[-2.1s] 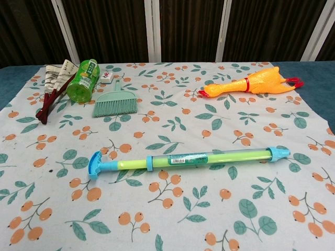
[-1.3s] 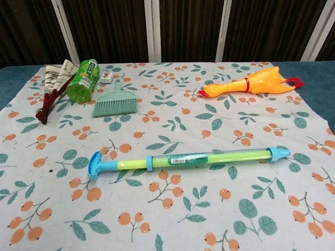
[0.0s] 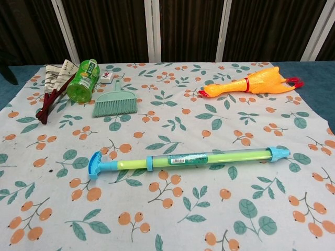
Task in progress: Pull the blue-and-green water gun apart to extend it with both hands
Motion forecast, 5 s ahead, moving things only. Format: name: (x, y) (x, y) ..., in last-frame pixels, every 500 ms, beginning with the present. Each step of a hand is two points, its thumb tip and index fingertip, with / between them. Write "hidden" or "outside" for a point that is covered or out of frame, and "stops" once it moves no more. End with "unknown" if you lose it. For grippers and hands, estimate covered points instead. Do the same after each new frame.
blue-and-green water gun: (189, 160) (189, 160) (189, 160) (189, 161) (189, 162) (189, 165) (183, 164) (177, 160) (188, 161) (192, 161) (191, 160)
left robot hand: (0, 112)/(16, 84) (74, 152)/(93, 124) (99, 163)/(111, 142) (104, 170)/(112, 154) (103, 172)/(109, 159) (101, 171)/(104, 162) (94, 165)/(98, 157) (88, 159)/(91, 151) (98, 159)/(101, 152) (102, 158)/(104, 151) (101, 156)/(103, 149)
right robot hand: outside outside outside outside outside outside outside outside (304, 160)/(282, 115) (273, 172)/(260, 146) (271, 175)/(261, 157)

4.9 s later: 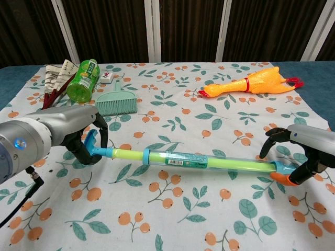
blue-and-green water gun: (191, 160) (192, 160) (193, 161) (194, 156) (189, 148) (188, 141) (181, 134) (179, 131) (173, 141) (174, 150) (174, 150)
left robot hand: (100, 156)/(103, 149) (101, 156)/(104, 149) (102, 157)/(104, 149) (100, 156)/(103, 148) (84, 152)/(86, 143) (61, 149)/(64, 140) (32, 144)/(36, 135) (22, 140)/(26, 131) (10, 149)/(29, 119) (0, 145)/(28, 106) outside
right robot hand: (271, 175)/(261, 157) (270, 176)/(260, 155) (271, 175)/(267, 162) (273, 168)/(270, 156) (284, 155)/(280, 145) (305, 147)/(301, 137) (323, 139)/(319, 128) (329, 136)/(325, 126) (333, 139)/(330, 110) outside outside

